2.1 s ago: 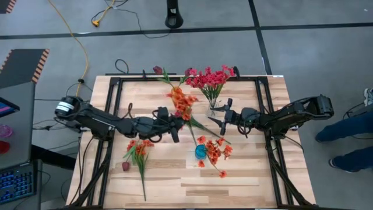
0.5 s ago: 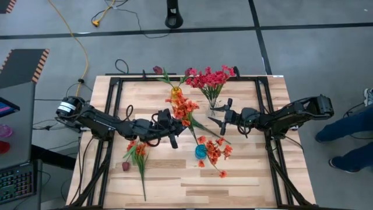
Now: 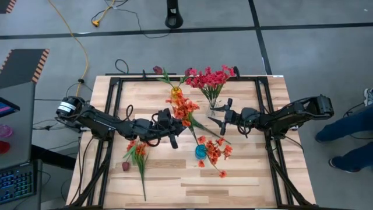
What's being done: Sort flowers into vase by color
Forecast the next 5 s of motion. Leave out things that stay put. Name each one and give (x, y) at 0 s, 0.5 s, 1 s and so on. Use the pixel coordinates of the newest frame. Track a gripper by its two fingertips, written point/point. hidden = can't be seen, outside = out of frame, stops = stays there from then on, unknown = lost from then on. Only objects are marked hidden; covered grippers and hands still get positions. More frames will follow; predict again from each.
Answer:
orange flower bunch: (184, 114) (186, 116) (190, 120) (194, 125) (197, 131) stops
robot's left gripper: (191, 122)/(191, 123) (193, 122)/(193, 122) (194, 125)/(194, 125) (198, 131)/(198, 131) (198, 135)/(198, 137) (197, 133)/(198, 139) (194, 128)/(195, 137) (183, 123)/(184, 132) (174, 118)/(176, 127) (165, 106)/(168, 113) (165, 100)/(169, 107)

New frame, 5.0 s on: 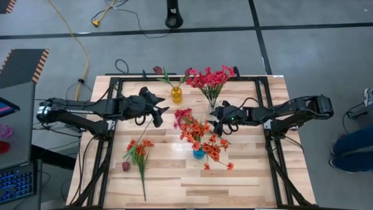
pink flower bunch: (193, 122) (193, 122) (193, 122) (193, 122) (193, 122) (193, 122) (193, 121) (193, 121) (192, 123) (197, 124) (206, 125)
robot's right gripper: (207, 121)/(210, 114) (207, 126)/(210, 118) (208, 126)/(210, 119) (208, 126)/(210, 119) (203, 127)/(205, 120) (201, 128)/(203, 121) (200, 128)/(203, 122) (203, 129)/(205, 124) (204, 128)/(204, 128) (208, 128)/(208, 127) (217, 129)/(217, 128)

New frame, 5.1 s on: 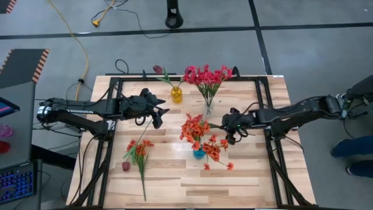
pink flower bunch: (208, 125) (212, 113) (220, 101) (240, 98) (235, 99) (221, 99) (219, 104) (210, 99) (209, 93) stops
robot's left gripper: (165, 102)/(169, 109) (165, 102)/(169, 109) (166, 102)/(169, 109) (166, 102)/(169, 109) (166, 102)/(169, 109) (166, 101)/(169, 109) (166, 101)/(169, 108) (167, 99)/(171, 106) (179, 93)/(181, 102) (193, 93)/(196, 102) (207, 92)/(209, 102)
robot's right gripper: (220, 129)/(220, 128) (227, 125)/(227, 124) (228, 109)/(228, 108) (237, 106)/(237, 105) (228, 104)/(228, 103) (221, 101)/(221, 100) (220, 103)/(220, 102) (211, 105)/(211, 104) (211, 97)/(211, 96) stops

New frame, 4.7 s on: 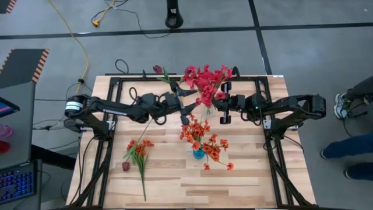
pink flower bunch: (207, 92) (206, 93) (206, 93) (207, 95) (208, 97) (209, 100) (209, 99) (210, 98) (211, 95) (218, 92) (224, 90)
robot's left gripper: (198, 91)/(201, 101) (208, 91)/(210, 100) (209, 95)/(209, 96) (209, 96)/(209, 97) (208, 101)/(208, 101) (207, 104)/(207, 104) (207, 104)/(207, 105) (207, 104)/(207, 104) (205, 100)/(207, 107) (196, 99)/(197, 107) (195, 101)/(197, 108)
robot's right gripper: (210, 99)/(210, 98) (209, 100)/(209, 99) (209, 100)/(209, 99) (207, 104)/(207, 98) (205, 108)/(205, 99) (208, 108)/(207, 100) (202, 112)/(201, 104) (201, 106)/(201, 105) (203, 102)/(203, 101) (213, 98)/(213, 98) (215, 94)/(215, 93)

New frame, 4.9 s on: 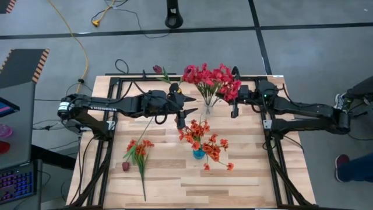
pink flower bunch: (224, 90) (223, 90) (222, 89) (219, 89) (212, 90) (210, 90) (210, 91) (210, 93) stops
robot's left gripper: (195, 100)/(197, 108) (195, 101)/(197, 109) (195, 101)/(197, 109) (195, 101)/(197, 109) (196, 102)/(197, 110) (196, 102)/(197, 110) (193, 107)/(194, 114) (185, 107)/(187, 115) (173, 116)/(175, 123) (162, 124)/(165, 130) (154, 128)/(158, 134)
robot's right gripper: (216, 94)/(216, 93) (215, 94)/(215, 93) (215, 92)/(216, 91) (210, 93)/(210, 92) (207, 98)/(207, 97) (207, 100)/(207, 99) (207, 104)/(208, 99) (210, 109)/(210, 102) (216, 112)/(216, 105) (219, 115)/(219, 108) (219, 115)/(219, 108)

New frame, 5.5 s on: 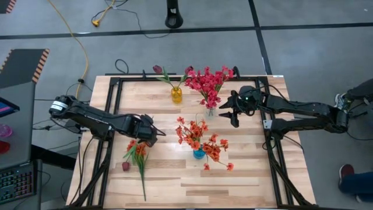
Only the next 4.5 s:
purple tulip: (135, 148) (134, 148) (134, 148) (139, 144) (147, 137) (148, 124) (148, 117) (149, 115) (152, 112) (156, 113)
robot's left gripper: (145, 129)/(149, 133) (141, 129)/(146, 133) (146, 131)/(147, 132) (153, 133)/(153, 133) (163, 128)/(163, 128) (164, 123)/(164, 123) (162, 121)/(162, 121) (163, 126)/(163, 126) (163, 124)/(163, 124) (168, 121)/(165, 123)

